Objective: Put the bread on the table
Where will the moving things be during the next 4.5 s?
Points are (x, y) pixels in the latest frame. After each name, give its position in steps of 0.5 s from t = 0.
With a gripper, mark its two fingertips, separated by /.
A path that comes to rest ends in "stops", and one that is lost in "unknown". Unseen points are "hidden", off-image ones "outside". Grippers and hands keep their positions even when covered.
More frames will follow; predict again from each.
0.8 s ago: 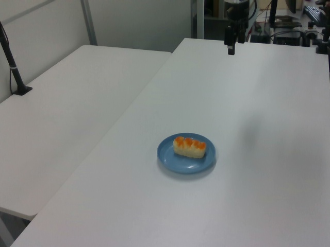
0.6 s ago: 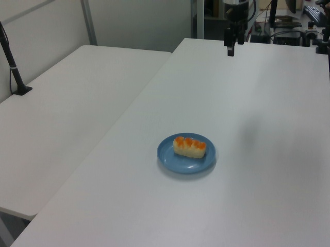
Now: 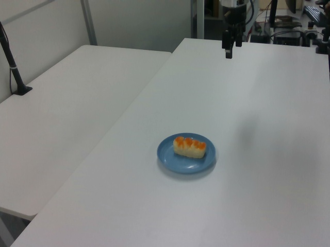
orange-topped bread loaf: (190, 147) (190, 147) (190, 147) (190, 148) (186, 133) (226, 127) (242, 151) (252, 165) stops
gripper: (238, 48)/(229, 59) (220, 74)/(211, 86) (201, 121)/(192, 136) (196, 137)/(187, 150) (188, 131)/(185, 134) (227, 124)/(227, 125) (254, 157)/(254, 159) (254, 150)/(249, 164) (243, 78)/(237, 91) (246, 45)/(240, 54)

